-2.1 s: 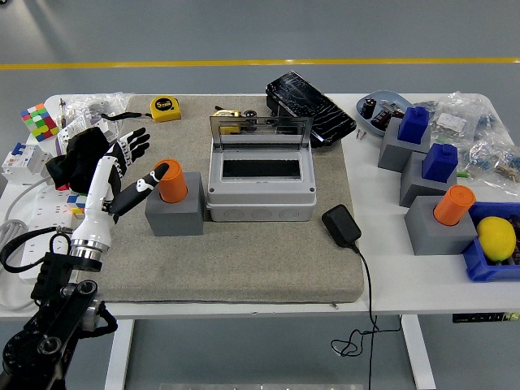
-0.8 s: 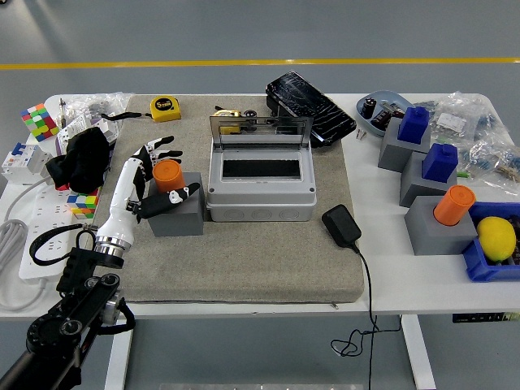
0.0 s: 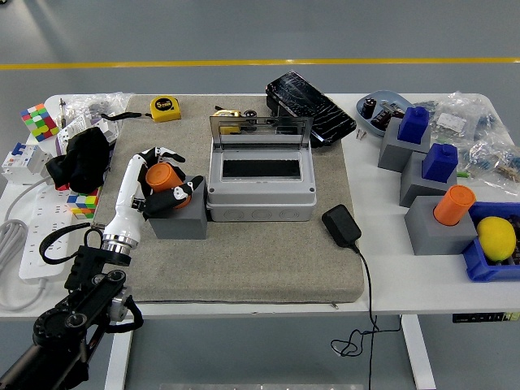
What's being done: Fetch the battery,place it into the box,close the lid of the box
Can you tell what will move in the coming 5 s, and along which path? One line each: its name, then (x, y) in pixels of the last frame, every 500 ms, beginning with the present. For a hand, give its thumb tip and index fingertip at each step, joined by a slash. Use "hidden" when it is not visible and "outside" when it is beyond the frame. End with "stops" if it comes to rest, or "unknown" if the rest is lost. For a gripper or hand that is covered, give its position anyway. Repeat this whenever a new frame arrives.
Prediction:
orange cylindrical battery: (168, 185) (178, 180) (241, 163) (262, 164) (251, 162) (248, 165) (242, 169) (242, 169) (251, 169) (263, 169) (270, 168)
black and white robot hand: (201, 178)/(184, 160) (211, 160)/(199, 160) (274, 174)/(268, 150) (296, 180)/(291, 146) (280, 181)/(282, 147) (290, 186)/(293, 149) (309, 192)/(307, 147) (299, 184)/(292, 141) (268, 185)/(258, 147) (261, 198)/(250, 162) (276, 208)/(267, 171)

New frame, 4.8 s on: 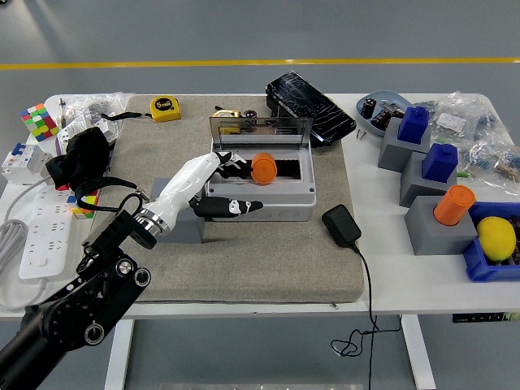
orange cylindrical battery: (263, 169) (280, 166) (270, 167) (264, 168) (264, 168) (265, 168) (271, 169) stops
transparent hinged box lid: (261, 132) (261, 132) (261, 132) (261, 132) (261, 133) (262, 139) (269, 152) (269, 162) stops
black and white robot hand: (262, 205)/(251, 169) (297, 212)/(290, 174) (313, 197)/(305, 159) (292, 153)/(281, 107) (281, 155)/(273, 109) (297, 173)/(289, 126) (312, 197)/(308, 149) (308, 204)/(302, 157) (286, 177)/(276, 131) (215, 146)/(197, 109) (149, 134)/(126, 104)

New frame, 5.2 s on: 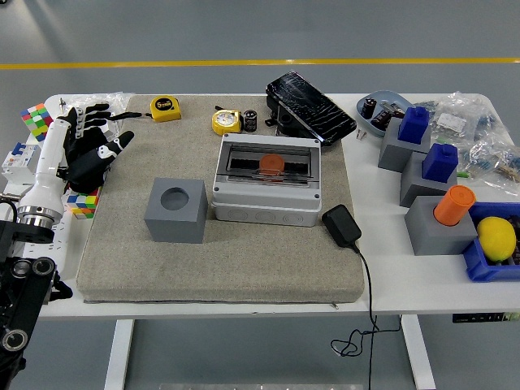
black and white robot hand: (132, 134)/(108, 106) (124, 136)/(100, 108) (122, 132)/(97, 105) (115, 130)/(91, 104) (121, 131)/(97, 104) (121, 130)/(97, 104) (121, 130)/(97, 104) (125, 134)/(102, 108) (128, 137)/(104, 111) stops

